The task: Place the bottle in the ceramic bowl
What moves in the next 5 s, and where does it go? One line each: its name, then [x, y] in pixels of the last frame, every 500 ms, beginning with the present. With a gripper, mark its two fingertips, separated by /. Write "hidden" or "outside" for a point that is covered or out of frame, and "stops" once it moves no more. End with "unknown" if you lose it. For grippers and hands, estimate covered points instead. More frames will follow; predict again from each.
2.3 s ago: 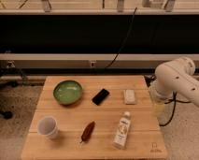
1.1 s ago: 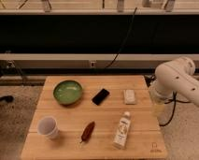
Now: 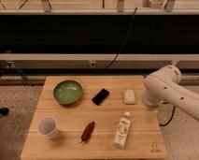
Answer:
robot's right gripper: [149, 123]/[141, 100] [145, 126]/[134, 103] [143, 126]/[130, 104] [141, 126]/[126, 106] [139, 126]/[122, 108] [137, 128]/[118, 112] [136, 129]/[116, 116] [133, 131]/[113, 119] [132, 132]/[111, 121] [132, 133]/[111, 123] [131, 135]/[110, 125]

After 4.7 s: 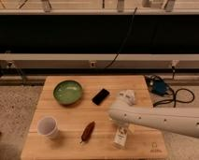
clear plastic bottle with white label: [123, 130] [123, 130] [123, 130] [122, 127] [121, 124] [120, 119] [120, 113] [117, 109] [114, 105] [110, 100] [106, 97]
robot's right gripper: [132, 134]/[111, 124] [131, 135]/[110, 126] [131, 137]/[110, 128] [128, 136]/[111, 129] [122, 134]/[117, 132] [121, 126]/[119, 125] [120, 120]/[118, 119] [118, 116]/[116, 115] [116, 112]/[115, 111] [113, 107]/[112, 107] [108, 104]/[107, 103]

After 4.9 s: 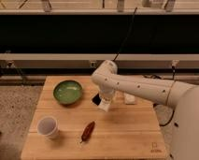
clear plastic bottle with white label: [108, 97] [102, 95] [97, 92] [92, 90] [86, 87] [80, 85] [76, 82] [74, 81] [72, 81] [72, 81] [72, 88]
robot's right gripper: [109, 104]/[107, 104] [104, 101]/[103, 101] [101, 99]/[99, 98] [96, 95]/[95, 95] [89, 92]/[88, 92] [84, 90]/[82, 90] [80, 88]/[78, 88] [78, 87]/[75, 87] [77, 86]/[73, 86] [82, 86]/[67, 85] [84, 85]/[65, 85]

